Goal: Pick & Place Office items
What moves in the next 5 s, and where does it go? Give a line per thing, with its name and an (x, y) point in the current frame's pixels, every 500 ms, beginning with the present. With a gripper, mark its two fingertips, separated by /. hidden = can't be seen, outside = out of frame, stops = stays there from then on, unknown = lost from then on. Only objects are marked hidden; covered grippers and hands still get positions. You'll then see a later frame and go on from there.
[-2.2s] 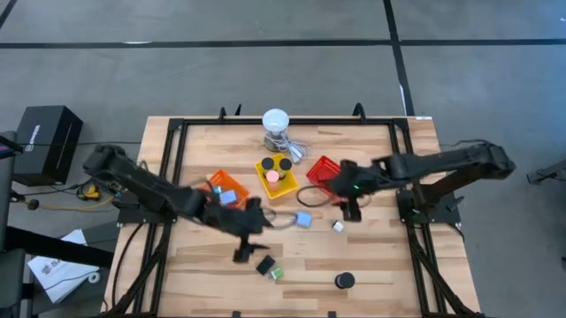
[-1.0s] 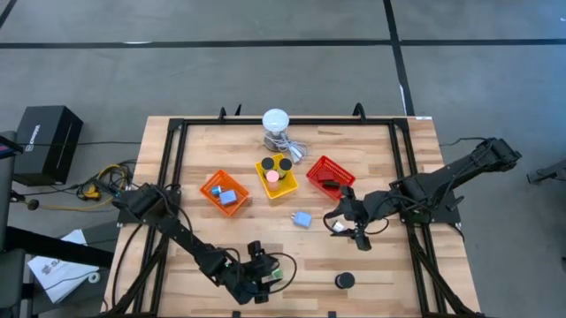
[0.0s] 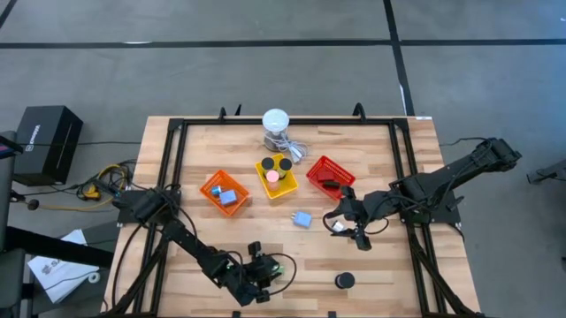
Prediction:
green plug charger: (278, 271) (264, 238) (237, 198) (225, 185) (225, 184) (225, 184) hidden hidden hidden hidden hidden
black-lidded jar: (345, 280) (345, 280) (345, 280) (345, 280) (345, 280) (345, 280) (345, 280) (345, 280) (344, 280) (342, 279) (334, 273)
robot's left gripper: (279, 265)/(281, 273) (272, 240)/(275, 249) (234, 187)/(238, 193) (222, 183)/(227, 188) (224, 177)/(231, 186) (243, 179)/(246, 189) (246, 182)/(246, 194) stops
robot's right gripper: (332, 235)/(328, 219) (332, 235)/(328, 219) (332, 235)/(328, 219) (318, 231)/(316, 216) (318, 229)/(313, 214) (337, 252)/(329, 236) (379, 290)/(365, 275) (389, 310)/(375, 299) (365, 298)/(364, 297) (349, 284)/(349, 284) (347, 283)/(347, 283)

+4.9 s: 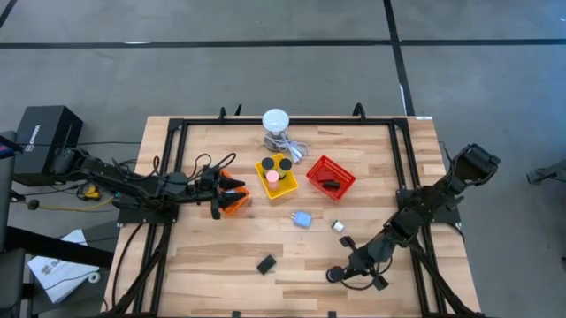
black-lidded jar: (335, 274) (331, 271) (316, 260) (302, 249) (299, 246) (299, 246) (299, 246) (299, 246) (299, 246) (299, 246) (300, 230)
robot's left gripper: (246, 184)/(246, 194) (246, 186)/(246, 196) (246, 187)/(246, 197) (254, 198)/(253, 209) (295, 227)/(290, 242) (307, 235)/(303, 252) (308, 235)/(304, 254) (302, 235)/(298, 254) (303, 234)/(299, 252) (303, 236)/(300, 250) (304, 224)/(302, 238)
robot's right gripper: (344, 280)/(344, 280) (336, 285)/(336, 285) (310, 264)/(310, 264) (305, 257)/(305, 257) (327, 233)/(327, 233) (324, 221)/(324, 221) stops

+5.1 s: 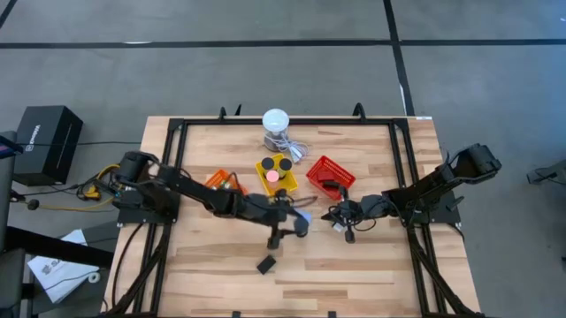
black-lidded jar: (301, 227) (289, 193) (284, 182) stops
robot's left gripper: (303, 218)/(302, 232) (284, 180)/(288, 193) (284, 170)/(289, 182) (282, 174)/(287, 186) (282, 174)/(286, 187) (281, 173)/(287, 188) (282, 172)/(287, 188) (276, 173)/(280, 190) (277, 181)/(280, 198) (276, 214)/(272, 233) (254, 213)/(249, 231)
robot's right gripper: (321, 218)/(321, 218) (321, 218)/(321, 218) (321, 218)/(321, 218) (321, 217)/(321, 217) (315, 210)/(315, 210) (314, 215)/(314, 208) (314, 219)/(314, 207) (308, 230)/(307, 218) (311, 236)/(310, 222) (295, 249)/(291, 235) (268, 279)/(261, 266)

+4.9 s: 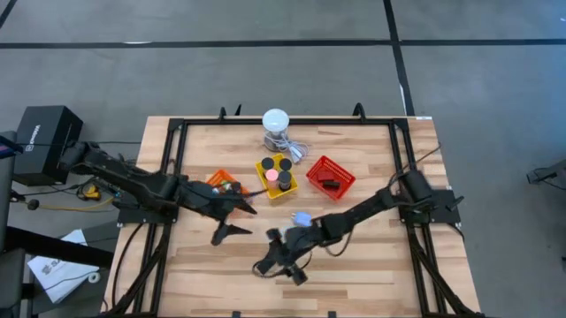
small black box: (265, 264) (265, 264) (265, 264) (265, 264) (265, 264) (265, 264) (266, 263) (269, 255) (276, 243) (284, 233) (291, 221)
robot's right gripper: (270, 276)/(263, 263) (265, 279)/(258, 267) (265, 278)/(257, 265) (269, 269)/(262, 256) (271, 273)/(264, 260) (273, 271)/(266, 258) (271, 266)/(267, 258) (274, 258)/(270, 250) (285, 244)/(281, 237) (303, 238)/(299, 231) (318, 221)/(315, 213)

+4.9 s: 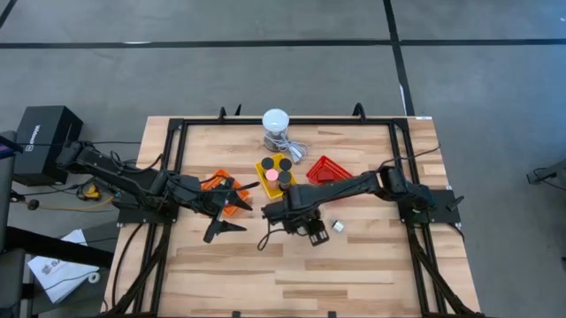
small black box: (290, 226) (292, 209) hidden hidden (329, 171) stops
robot's left gripper: (252, 211)/(247, 229) (252, 211)/(247, 229) (252, 211)/(246, 229) (252, 211)/(246, 229) (252, 211)/(246, 229) (256, 209)/(251, 228) (284, 204)/(281, 224) (310, 216)/(307, 233) (306, 215)/(305, 229) (304, 211)/(303, 227) (302, 213)/(301, 227)
robot's right gripper: (316, 226)/(312, 218) (323, 202)/(321, 193) (334, 179)/(334, 172) (329, 177)/(330, 168) (326, 175)/(328, 165) (338, 184)/(340, 173) (340, 223)/(339, 211) (342, 228)/(341, 216) stops

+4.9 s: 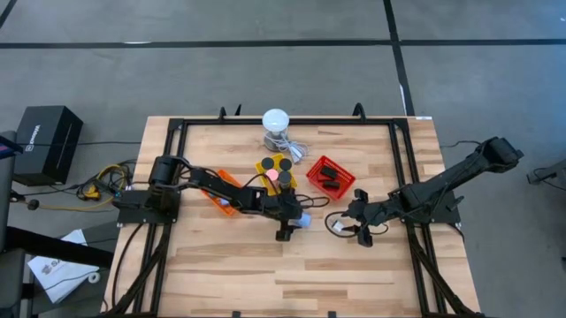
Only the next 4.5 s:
light blue plug charger: (302, 220) (302, 221) (275, 217) (238, 196) (227, 187) stops
small white charger: (338, 226) (338, 226) (338, 226) (338, 226) (338, 226) (338, 226) (329, 222) (317, 216) (306, 210) (303, 209)
robot's left gripper: (302, 212)/(301, 228) (301, 215)/(300, 227) (278, 212)/(278, 225) (234, 191)/(238, 201) (223, 182)/(230, 192) (223, 176)/(230, 188) (228, 169)/(235, 181) (230, 169)/(236, 181) (232, 171)/(238, 183) (255, 199)/(252, 216)
robot's right gripper: (342, 229)/(341, 217) (342, 229)/(341, 217) (342, 229)/(341, 217) (338, 230)/(338, 218) (345, 233)/(345, 222) (348, 231)/(350, 223) (343, 231)/(345, 226) (333, 224)/(335, 221) (314, 218)/(315, 215) (315, 224)/(315, 220)

